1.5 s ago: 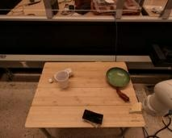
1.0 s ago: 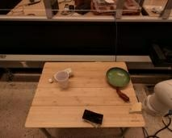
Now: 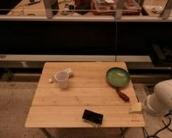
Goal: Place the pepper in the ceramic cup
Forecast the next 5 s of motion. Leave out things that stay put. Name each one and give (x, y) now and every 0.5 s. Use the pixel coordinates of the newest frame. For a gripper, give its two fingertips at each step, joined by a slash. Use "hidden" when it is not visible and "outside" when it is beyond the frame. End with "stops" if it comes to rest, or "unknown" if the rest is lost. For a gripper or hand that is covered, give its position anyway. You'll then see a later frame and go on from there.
robot's right gripper: (156, 119)/(131, 112) (156, 119)/(131, 112) (153, 109)/(131, 102) (156, 98)/(139, 89) (151, 96)/(136, 88) (145, 94)/(130, 87) (143, 92)/(129, 86) (141, 91)/(127, 85) (141, 91)/(127, 85) (141, 91)/(127, 85) (128, 84)/(114, 83)

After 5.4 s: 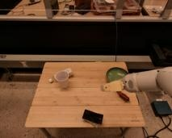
dark red chili pepper: (123, 96) (123, 96) (123, 96) (123, 96) (123, 96) (123, 96) (123, 96) (123, 96) (123, 96) (121, 96) (113, 94)
robot's right gripper: (118, 83)/(104, 89) (118, 83)/(104, 89) (118, 83)/(104, 89) (120, 78)/(105, 85) (132, 64)/(115, 71) (132, 79)/(116, 83) (132, 80)/(116, 85) (136, 92)/(121, 96) (132, 93)/(118, 97) (126, 96)/(116, 99) (115, 99)/(114, 100)

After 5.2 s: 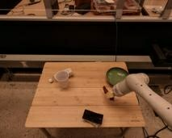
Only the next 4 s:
dark red chili pepper: (108, 93) (95, 80) (85, 71) (82, 70) (77, 70) (66, 72) (63, 72) (63, 74) (62, 77)
robot's right gripper: (109, 96)/(108, 96) (95, 83)/(94, 83) (85, 74)/(84, 74) (83, 73)/(83, 73) (78, 73)/(77, 73) (67, 75)/(66, 75) (66, 72)/(62, 77) (70, 69)/(64, 78) (70, 69)/(64, 77)

